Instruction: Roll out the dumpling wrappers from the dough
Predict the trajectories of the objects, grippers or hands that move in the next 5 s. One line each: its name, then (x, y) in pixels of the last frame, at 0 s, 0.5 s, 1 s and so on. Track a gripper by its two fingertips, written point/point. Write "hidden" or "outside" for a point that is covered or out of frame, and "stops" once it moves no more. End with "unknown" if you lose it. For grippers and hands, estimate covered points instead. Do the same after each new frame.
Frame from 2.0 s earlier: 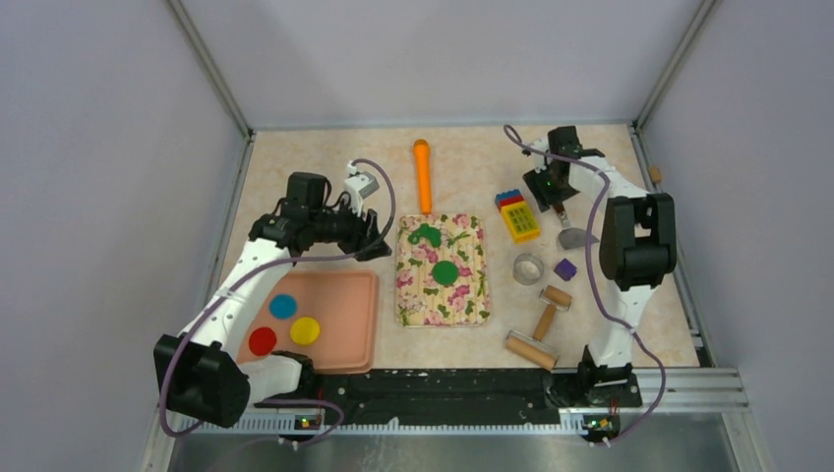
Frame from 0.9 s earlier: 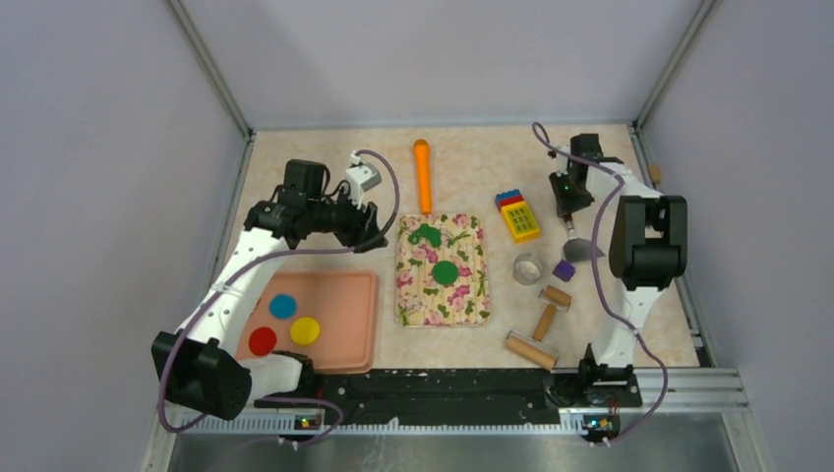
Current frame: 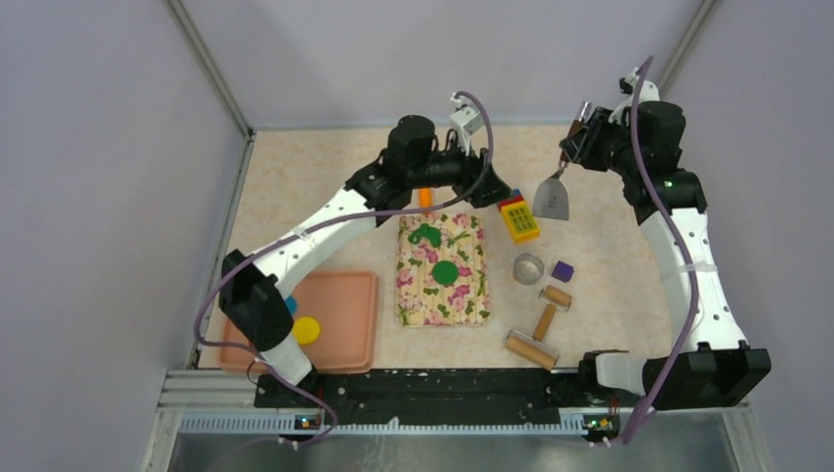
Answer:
metal spatula with wooden handle: (559, 175) (556, 173) (553, 171) (480, 199) (454, 283) (471, 278) (476, 270) (478, 267) stops
robot's left gripper: (499, 179)/(514, 193) (521, 198)/(540, 207) (540, 201)/(542, 202) (464, 219)/(464, 219) (425, 289)/(425, 289) (446, 286)/(446, 286) (453, 279)/(453, 279) stops
robot's right gripper: (565, 142)/(574, 144) (561, 140)/(570, 142) (560, 140)/(568, 142) (539, 175)/(562, 173) (505, 234)/(517, 210) (489, 260)/(499, 238) (490, 258)/(498, 244) (489, 255)/(496, 245) (490, 243)/(502, 227) stops

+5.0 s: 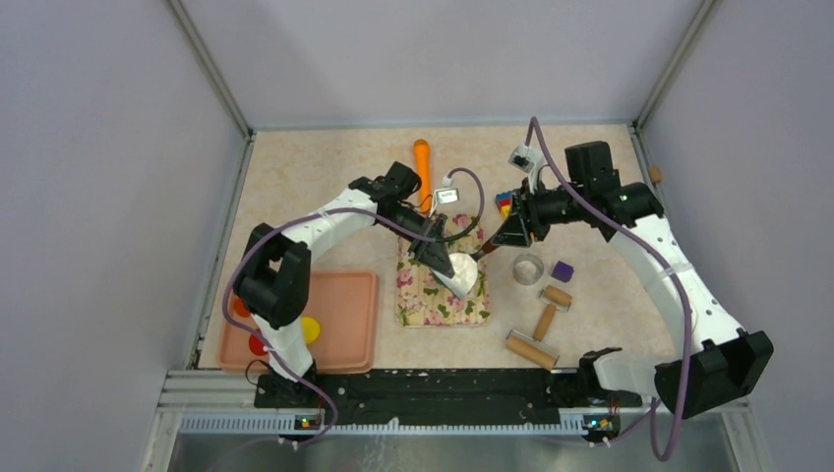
metal spatula with wooden handle: (474, 262) (482, 259) (495, 255) (501, 249) (501, 253) (498, 254) (492, 255) (486, 256) (483, 257) (478, 260) (476, 264)
robot's left gripper: (454, 274)/(454, 274) (448, 270)/(451, 274) (396, 276)/(409, 279) (395, 264)/(407, 264) (399, 271)/(402, 271) stops
robot's right gripper: (492, 240)/(498, 233) (500, 239)/(504, 236) (516, 238)/(523, 238) (519, 235)/(526, 235) (519, 239)/(526, 240) (515, 240)/(522, 241) (508, 238)/(516, 240) (502, 239)/(510, 240) (498, 240)/(505, 241) (495, 243)/(501, 244) (495, 246)/(501, 248)

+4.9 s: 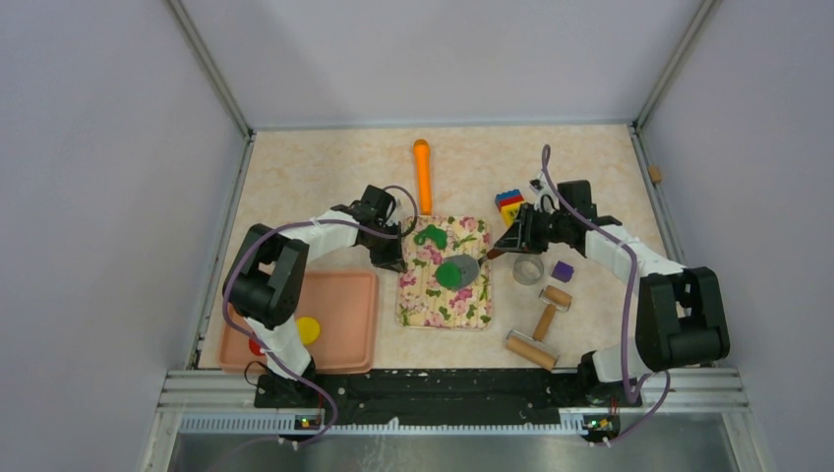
metal spatula with wooden handle: (477, 263) (471, 266) (436, 257) (406, 260) (383, 282) (360, 304) (350, 313) (350, 306) (352, 276) (432, 226) (546, 202)
round green dough wrapper: (448, 275) (440, 279) (408, 274) (383, 281) (367, 306) (352, 332) (345, 343) (347, 340) stops
robot's left gripper: (406, 270)/(406, 270) (403, 269)/(407, 269) (354, 193)/(367, 190) (277, 209)/(292, 201) (270, 226)/(285, 217) (274, 230)/(289, 221) (280, 236)/(294, 227) (284, 237)/(297, 227) (286, 239)/(299, 229) (285, 232)/(300, 223) (312, 228)/(325, 221)
robot's right gripper: (496, 246)/(501, 248) (491, 247)/(496, 249) (473, 229)/(478, 229) (409, 243)/(414, 241) (375, 268)/(379, 263) (353, 291)/(356, 284) (349, 292)/(352, 284) (343, 287)/(346, 278) (342, 266)/(345, 256) (373, 208)/(377, 199) (572, 182)/(581, 183)

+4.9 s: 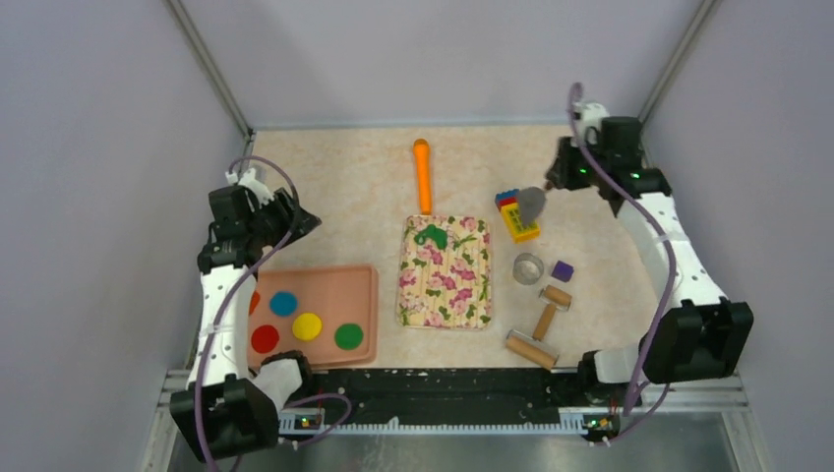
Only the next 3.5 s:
metal spatula with wooden handle: (542, 196) (573, 244) (572, 240) (577, 243) (579, 246) stops
robot's left gripper: (306, 228)/(319, 220) (337, 229)/(350, 225) (338, 226)/(352, 223) (339, 223)/(353, 220) (341, 222)/(354, 218) (342, 225)/(355, 221) (320, 191)/(350, 189) (295, 146)/(331, 151)
robot's right gripper: (549, 174)/(559, 173) (596, 228)/(602, 232) (592, 227)/(598, 231) (586, 237)/(605, 246) (590, 245)/(613, 256) (598, 256)/(629, 270) (633, 219)/(674, 229) (646, 155)/(692, 164)

